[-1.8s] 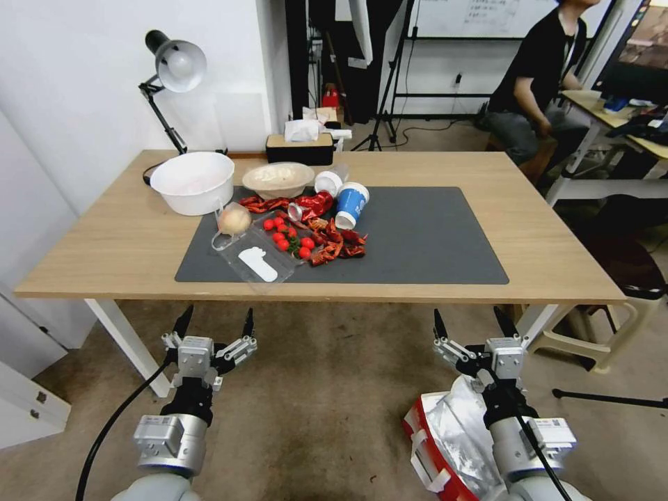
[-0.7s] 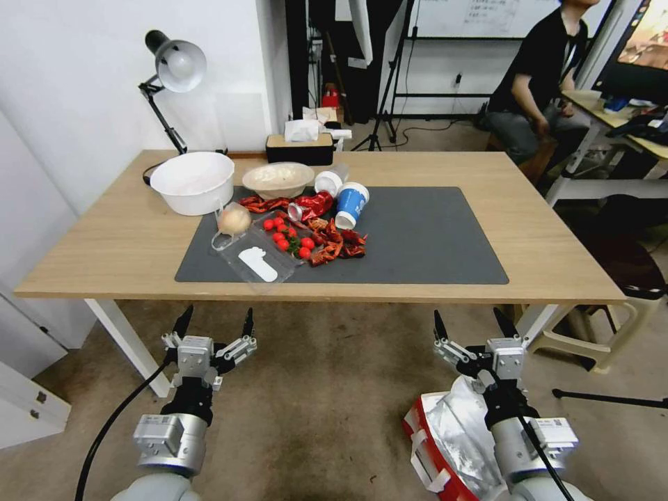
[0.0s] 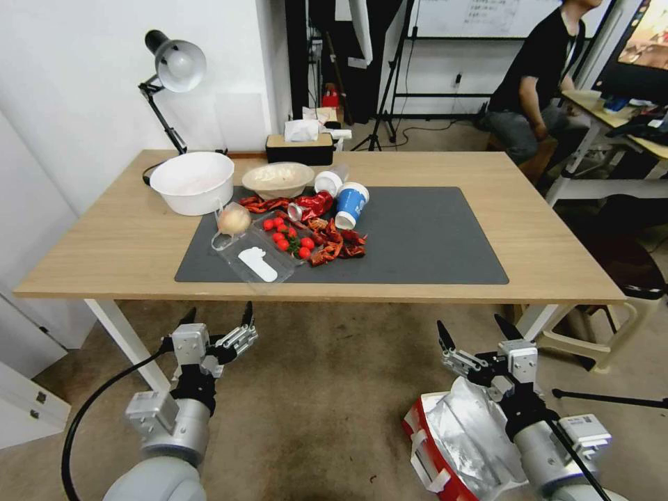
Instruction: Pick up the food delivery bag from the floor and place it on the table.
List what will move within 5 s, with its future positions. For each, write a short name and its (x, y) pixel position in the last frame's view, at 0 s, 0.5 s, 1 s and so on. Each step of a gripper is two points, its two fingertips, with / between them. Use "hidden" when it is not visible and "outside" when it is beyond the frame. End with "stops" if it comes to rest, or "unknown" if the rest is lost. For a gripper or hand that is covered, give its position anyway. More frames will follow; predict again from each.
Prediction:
red and white delivery bag: (464, 444) (464, 444) (465, 444) (467, 444) (469, 443) (471, 443) (474, 441) (477, 439) (480, 437) (484, 433) (488, 430)

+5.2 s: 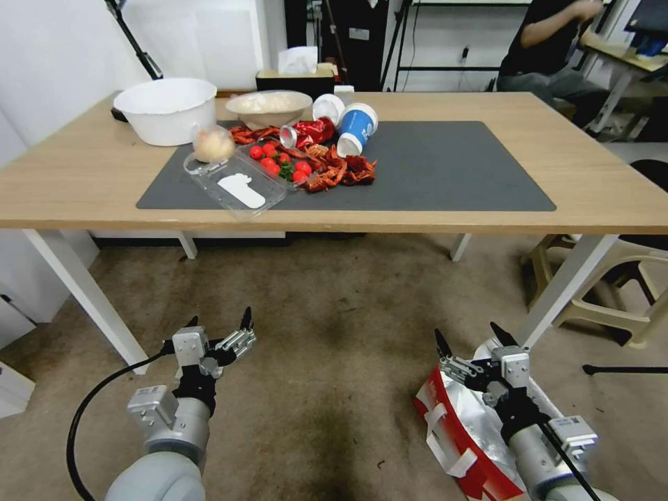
red and white delivery bag: (491, 429) (496, 425) (500, 422) (504, 420) (509, 416) (514, 411) (519, 407) (522, 405) stops
robot's right gripper: (492, 324)/(438, 331) (489, 327)/(436, 334) (488, 326)/(435, 333) (491, 325)/(437, 332) (492, 325)/(438, 331) (493, 325)/(439, 331) (493, 325)/(439, 332) (493, 327)/(439, 334) (493, 328)/(439, 335) (503, 318)/(449, 326) (550, 296)/(500, 312)

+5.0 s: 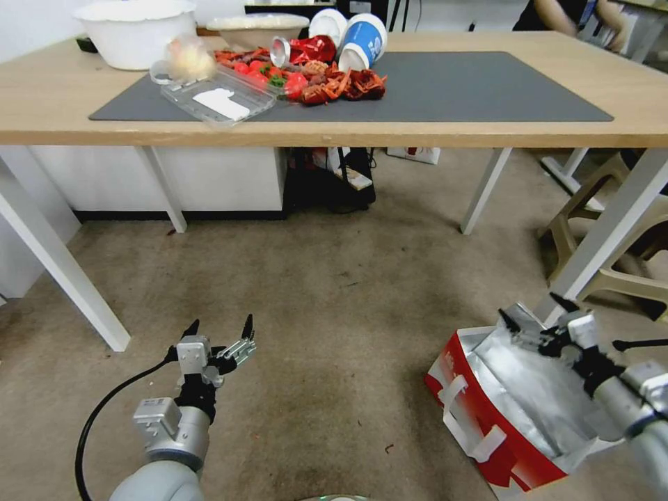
red and white delivery bag: (525, 402) (525, 402) (525, 402) (526, 402) (527, 403) (525, 402) (522, 400) (498, 394) (480, 395) (464, 397) (453, 401)
robot's left gripper: (201, 321)/(252, 315) (204, 324)/(255, 320) (198, 326)/(249, 321) (198, 332)/(249, 327) (197, 331)/(248, 326) (194, 331)/(246, 326) (192, 330)/(244, 324) (183, 326)/(236, 318) (180, 325)/(233, 316) (174, 325)/(228, 313) (173, 324)/(227, 311)
robot's right gripper: (550, 296)/(500, 312) (565, 284)/(525, 307) (554, 302)/(524, 329) (531, 307)/(505, 334) (522, 315)/(505, 334) (513, 324)/(509, 328) (498, 313)/(497, 313) (466, 301)/(466, 301) (455, 296)/(455, 296) stops

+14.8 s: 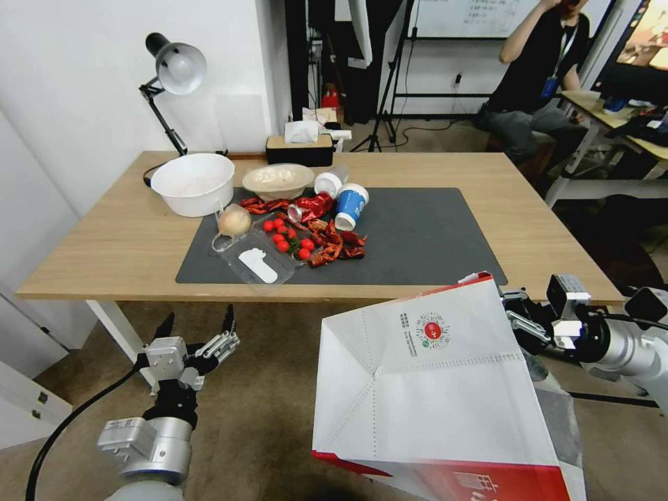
red and white delivery bag: (446, 409) (449, 402) (473, 308) (490, 252) (504, 206) (501, 200) (498, 194) (488, 187) (469, 176) stops
robot's right gripper: (452, 300)/(452, 301) (460, 291)/(460, 291) (513, 188)/(513, 189) (559, 111)/(559, 111) (577, 122)/(577, 122) (573, 130)/(573, 130) (568, 127)/(568, 127) (567, 125)/(560, 123) (579, 125)/(548, 117) (579, 141)/(535, 129) (558, 146)/(511, 146)

